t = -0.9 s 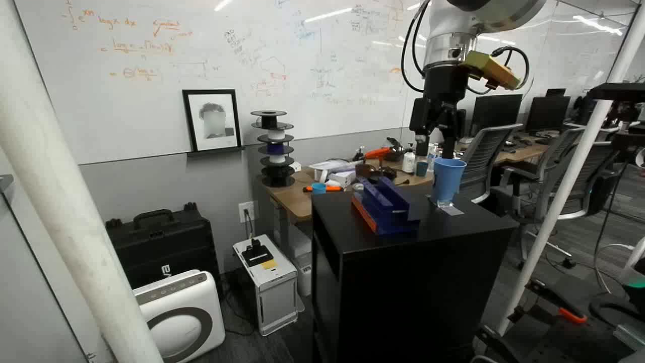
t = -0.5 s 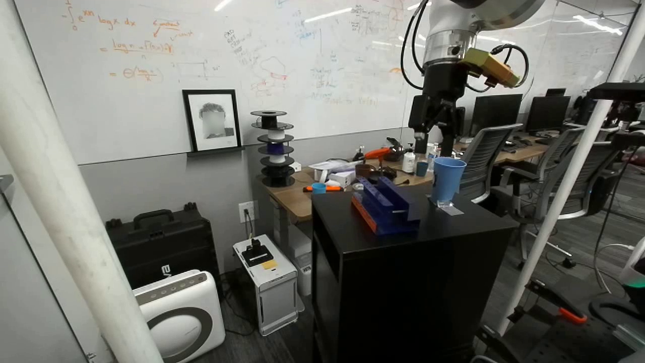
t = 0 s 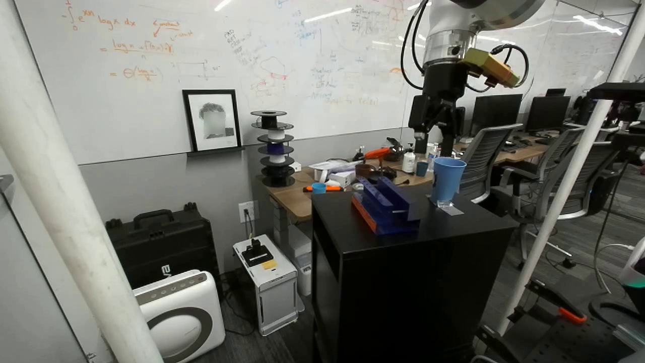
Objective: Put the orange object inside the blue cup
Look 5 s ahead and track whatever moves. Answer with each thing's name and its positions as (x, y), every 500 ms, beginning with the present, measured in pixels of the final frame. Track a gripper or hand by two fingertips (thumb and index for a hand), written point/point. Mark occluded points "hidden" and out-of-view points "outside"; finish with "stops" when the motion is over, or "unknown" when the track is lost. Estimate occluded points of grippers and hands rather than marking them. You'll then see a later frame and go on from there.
human hand: outside outside outside outside outside (642, 230)/(630, 227) (634, 236)/(609, 237) (636, 249)/(623, 252) outside outside outside
gripper: (445, 157)/(421, 155) (445, 157)/(421, 155) (445, 157)/(421, 155) (445, 158)/(421, 156) (430, 128)/(416, 132) (410, 120)/(402, 124) (392, 141)/(389, 146) (381, 149)/(379, 153) (380, 156)/(379, 160) (379, 156)/(379, 157) (378, 153)/(377, 155)

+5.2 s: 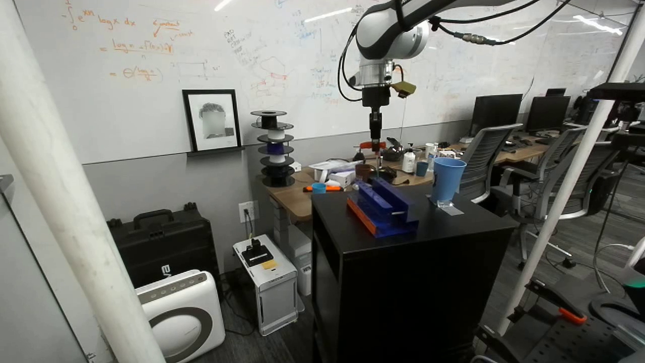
orange T-handle hex key: (375, 155) (373, 142) (378, 118) (402, 107) (424, 119) (443, 113) (448, 123) (446, 143) (444, 163) (451, 170) (447, 170)
gripper: (377, 151)/(377, 152) (375, 137)/(375, 138) (379, 110)/(379, 111) (406, 101)/(404, 103) (430, 116)/(426, 117) (447, 109)/(442, 110) (470, 105)/(463, 105) (481, 122)/(474, 123) (470, 128)/(456, 128) (459, 95)/(433, 88) (456, 92)/(428, 82)

